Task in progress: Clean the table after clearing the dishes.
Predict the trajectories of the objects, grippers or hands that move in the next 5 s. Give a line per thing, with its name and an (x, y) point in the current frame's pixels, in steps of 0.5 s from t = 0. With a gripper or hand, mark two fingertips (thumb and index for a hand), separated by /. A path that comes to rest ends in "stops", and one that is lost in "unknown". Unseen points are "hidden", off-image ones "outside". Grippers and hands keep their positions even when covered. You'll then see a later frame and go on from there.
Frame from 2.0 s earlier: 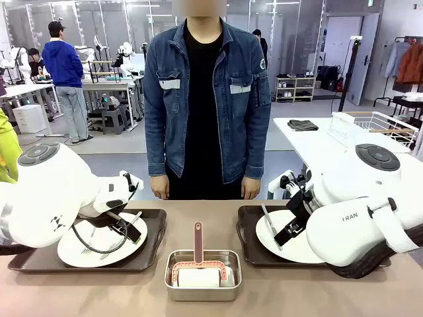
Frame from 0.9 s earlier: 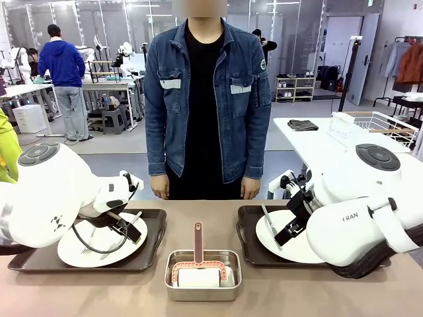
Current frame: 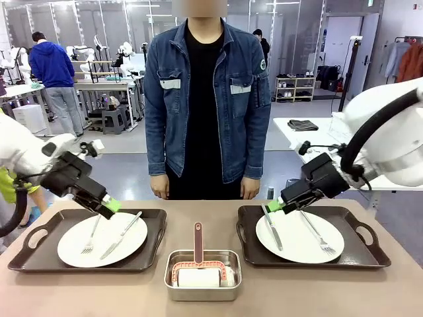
dark brown tray: (311, 237) (311, 237) (311, 237) (311, 237) (311, 237) (311, 237) (308, 227) (304, 210) (299, 193) (305, 175) (311, 156)
white plate: (299, 236) (299, 236) (299, 236) (299, 236) (299, 236) (299, 236) (298, 226) (295, 209) (291, 192) (300, 173) (309, 155)
silver knife: (272, 228) (272, 228) (272, 228) (272, 228) (272, 228) (272, 228) (272, 219) (271, 206) (271, 192) hidden hidden
silver fork: (318, 233) (318, 233) (318, 233) (318, 233) (318, 233) (318, 233) (314, 222) (307, 204) (301, 186) hidden hidden
hand on the left: (168, 195)/(164, 199) (168, 195)/(164, 199) (168, 195)/(164, 199) (167, 196)/(163, 200) (164, 197)/(160, 203) (188, 190)/(188, 195) (213, 186)/(214, 194) (234, 184)/(233, 198) (254, 182)/(252, 203) outside outside
hand on the right: (241, 195)/(245, 199) (241, 195)/(245, 199) (241, 196)/(245, 200) (240, 196)/(244, 200) (238, 190)/(241, 195) (280, 185)/(285, 190) (304, 180)/(312, 187) (310, 176)/(320, 186) (317, 172)/(327, 184) outside outside
robot's left gripper: (118, 211)/(112, 216) (78, 189)/(86, 210) (7, 187)/(18, 205) outside outside stops
robot's right gripper: (285, 212)/(271, 209) (314, 213)/(316, 192) (399, 225)/(405, 198) outside outside outside outside outside outside (400, 228)/(397, 201) (317, 198)/(308, 179)

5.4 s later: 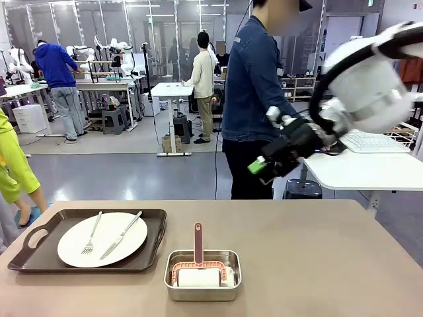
silver knife: hidden hidden (306, 140) hidden hidden hidden (344, 90) (345, 105) (345, 119) hidden hidden
dark gray cloth: hidden hidden (303, 125) (303, 125) (315, 108) hidden hidden hidden hidden hidden hidden
hand on the left: outside (320, 140)/(320, 147) (310, 139)/(313, 144) (315, 125)/(311, 130) (315, 104)/(312, 111) outside (343, 95)/(346, 100) (347, 103)/(348, 108) (347, 114)/(348, 119) (338, 121)/(340, 125) (329, 127)/(332, 130)
robot's right gripper: (266, 181)/(255, 169) (229, 189)/(216, 188) (221, 190)/(209, 192) (223, 190)/(210, 191) (214, 196)/(207, 200) (208, 207)/(206, 210) (201, 221)/(201, 223) (203, 231)/(204, 231) (202, 238)/(203, 237) (197, 244)/(197, 244) (198, 243)/(197, 244)

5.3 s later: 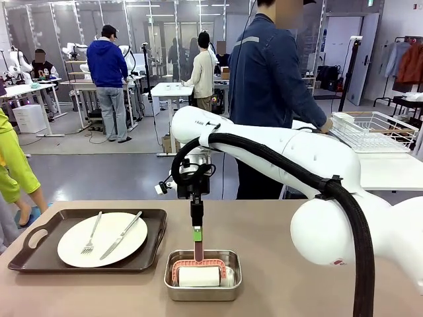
pink lint roller: (199, 263) (199, 246) (215, 202) (224, 177) (221, 176) (221, 176) (235, 176) (251, 189) (256, 200) (260, 210) (257, 217)
hand on the left: (324, 131)/(327, 133) (313, 106)/(312, 114) outside (316, 99)/(316, 105) (317, 100)/(318, 106) (341, 102)/(344, 107) (343, 118)/(344, 123) (323, 141)/(327, 147) outside outside outside
robot's right gripper: (198, 241)/(198, 241) (200, 224)/(199, 224) (223, 180)/(219, 179) (236, 156)/(230, 153) (235, 157)/(228, 154) (235, 157)/(229, 154) (251, 155)/(245, 152) (268, 175)/(262, 171) (272, 186)/(266, 183) (278, 197)/(271, 194) (274, 201)/(267, 198)

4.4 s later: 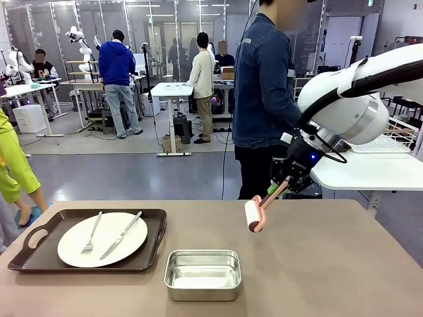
pink lint roller: (260, 209) (258, 216) (254, 221) (257, 226) (284, 231) (311, 237) (332, 238) (344, 230) (356, 223) stops
hand on the left: outside outside outside outside outside outside (371, 107)/(377, 113) (325, 132)/(331, 136) (279, 157)/(286, 159) (275, 160)/(281, 162) (270, 163)/(277, 165)
robot's right gripper: (277, 195)/(271, 191) (274, 202)/(268, 199) (274, 203)/(268, 199) (267, 217)/(261, 214) (278, 226)/(272, 222) (327, 228)/(321, 225) (356, 224)/(349, 222) (374, 222)/(365, 221) (371, 204)/(362, 204) stops

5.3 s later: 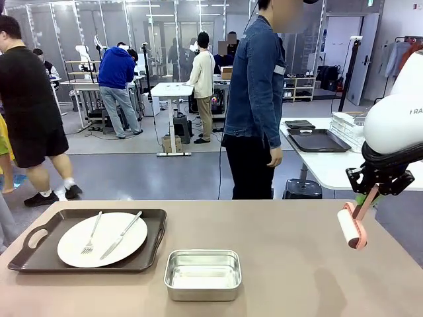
pink lint roller: (354, 221) (291, 205) (233, 203) (199, 220) (195, 230) (196, 236) (198, 243) (202, 251) (204, 255) stops
hand on the left: (268, 165)/(274, 166) (261, 165)/(259, 169) (174, 182)/(171, 187) (160, 184)/(158, 188) (165, 187)/(162, 191) (168, 191)/(165, 196) (169, 195)/(166, 200) (165, 196)/(161, 200) stops
hand on the right: outside (270, 154)/(274, 157) (238, 172)/(240, 176) (230, 183)/(233, 188) (236, 188)/(239, 193) (244, 193)/(247, 198) (248, 196)/(252, 201) (241, 196)/(245, 200) stops
robot's right gripper: (370, 202)/(361, 201) (302, 182)/(296, 184) (232, 180)/(229, 185) (192, 202)/(190, 208) (192, 202)/(190, 209) (195, 205)/(194, 211) (195, 225)/(194, 230) (199, 234)/(198, 240) (203, 225)/(202, 242) (204, 219)/(204, 240) (204, 214)/(204, 235)

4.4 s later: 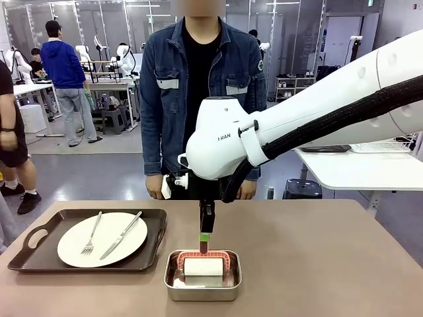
robot's right gripper: (204, 223)/(204, 240) (204, 214)/(204, 235) (204, 214)/(204, 235) (204, 214)/(204, 235) (205, 210)/(203, 230) (230, 190)/(224, 200) (231, 191)/(225, 200) (232, 191)/(225, 199) (235, 191)/(229, 196) (275, 194)/(271, 183) (344, 198)/(345, 180)

